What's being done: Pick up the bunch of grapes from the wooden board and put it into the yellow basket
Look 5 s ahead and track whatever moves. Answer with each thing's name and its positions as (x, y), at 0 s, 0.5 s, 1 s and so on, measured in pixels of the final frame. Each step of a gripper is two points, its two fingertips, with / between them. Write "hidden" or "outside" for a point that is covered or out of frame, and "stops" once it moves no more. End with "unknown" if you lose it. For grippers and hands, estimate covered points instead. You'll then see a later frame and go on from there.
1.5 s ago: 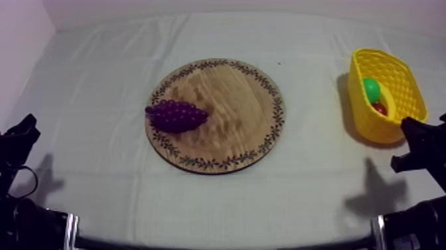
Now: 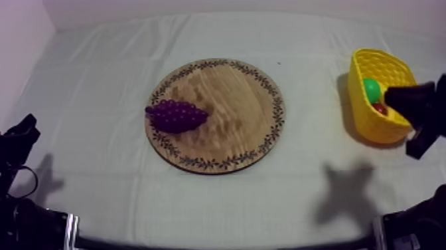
purple grape bunch: (176, 117) (176, 117) (176, 117) (176, 117) (176, 117) (176, 117) (176, 117) (177, 115) (179, 114) (181, 112) (169, 57)
robot's right gripper: (391, 98)/(392, 97) (354, 20)/(354, 19) (255, 15)/(255, 14) (192, 26)/(192, 25) (185, 43)/(194, 16) (181, 79)/(195, 28) (184, 120)/(192, 74) (183, 134)/(188, 92) (177, 133)/(183, 95) (182, 121)/(188, 93) (171, 68)/(180, 37)

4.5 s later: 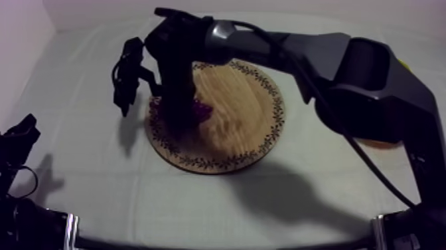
purple grape bunch: (181, 112) (169, 57) (188, 29) (280, 12) (369, 26) (387, 56) (389, 82) (380, 105) stops
robot's right gripper: (182, 121)/(188, 93) (171, 68)/(180, 37) (188, 42)/(203, 11) (278, 15)/outside (369, 33)/(389, 25) (387, 59)/(406, 53) (379, 83)/(404, 78) (387, 73)/(415, 66) (406, 70)/(422, 65) (418, 92)/(419, 91) (401, 128)/(401, 128)

